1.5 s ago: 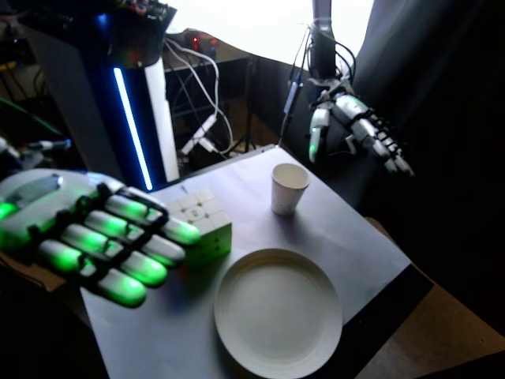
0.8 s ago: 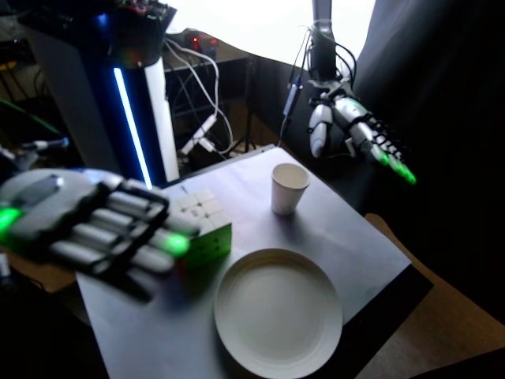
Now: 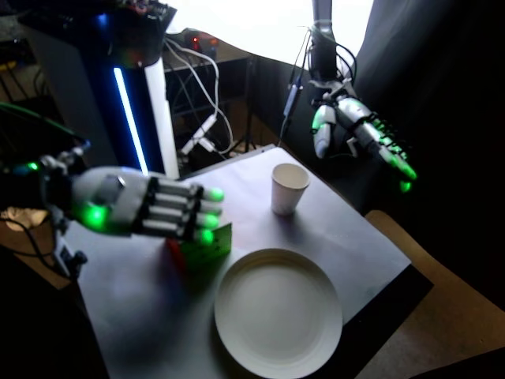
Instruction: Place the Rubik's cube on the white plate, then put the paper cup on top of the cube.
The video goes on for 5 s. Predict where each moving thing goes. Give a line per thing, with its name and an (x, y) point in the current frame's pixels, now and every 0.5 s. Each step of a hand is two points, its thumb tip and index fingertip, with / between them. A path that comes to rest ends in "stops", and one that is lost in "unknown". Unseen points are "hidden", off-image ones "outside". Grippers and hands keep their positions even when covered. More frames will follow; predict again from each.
Rubik's cube: (197, 231) (196, 228) (195, 226) (204, 227) (246, 255) (263, 284) (269, 289) (271, 288) stops
left robot hand: (167, 189)/(220, 195) (174, 189)/(225, 204) (180, 189)/(229, 212) (191, 189)/(245, 209) (233, 214)/(298, 234) (256, 244)/(314, 294) (246, 229)/(294, 272) (228, 203)/(265, 229) (180, 201)/(208, 217) (151, 211)/(175, 225) (147, 217)/(171, 231)
right robot hand: (320, 156)/(392, 162) (320, 157)/(392, 164) (320, 158)/(391, 166) (321, 159)/(393, 166) (323, 160)/(391, 164) (321, 166)/(387, 173) (321, 162)/(388, 168) (322, 154)/(391, 159) (310, 147)/(374, 148) (279, 137)/(334, 145) (263, 148)/(309, 169)

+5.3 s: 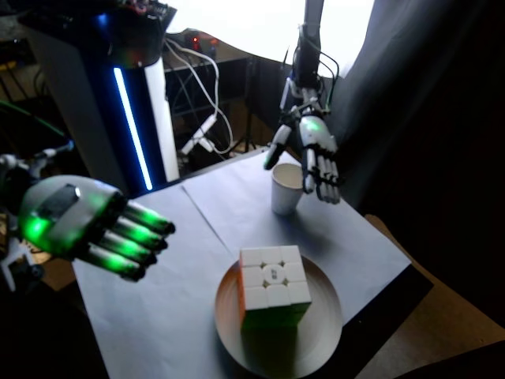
white paper cup: (289, 189) (286, 187) (286, 183) (292, 184) (298, 185) (304, 184) (308, 177) (312, 170) (311, 182) (300, 211) (292, 238)
left robot hand: (148, 217)/(173, 231) (149, 218)/(174, 232) (150, 220)/(174, 237) (151, 220)/(176, 237) (152, 221)/(178, 238) (153, 221)/(178, 238) (151, 222)/(175, 237) (148, 222)/(172, 236) (152, 223)/(178, 239) stops
right robot hand: (267, 167)/(309, 191) (273, 167)/(297, 196) (274, 164)/(291, 184) (279, 161)/(297, 179) (285, 159)/(302, 175) (291, 154)/(308, 170) (295, 145)/(318, 162) (300, 135)/(327, 155) (299, 144)/(327, 165) (286, 177)/(314, 203) (275, 208)/(305, 239)

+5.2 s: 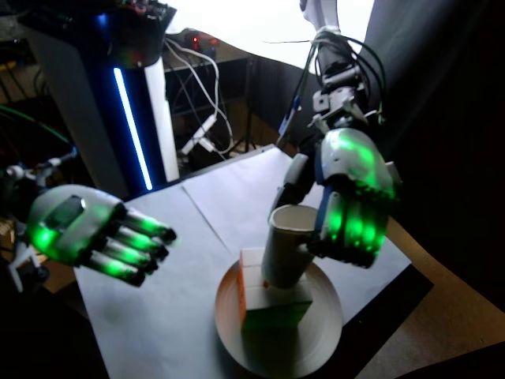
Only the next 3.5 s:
left robot hand: (150, 224)/(174, 239) (150, 224)/(174, 238) (151, 225)/(176, 240) (142, 218)/(173, 236) (116, 199)/(157, 216) (91, 180)/(140, 196) (63, 189)/(113, 174) (84, 147)/(36, 55)
right robot hand: (273, 216)/(304, 248) (270, 222)/(316, 278) (269, 210)/(327, 268) (276, 183)/(349, 221) (292, 154)/(373, 167) (308, 125)/(397, 113) (320, 117)/(410, 96) (320, 77)/(388, 30)

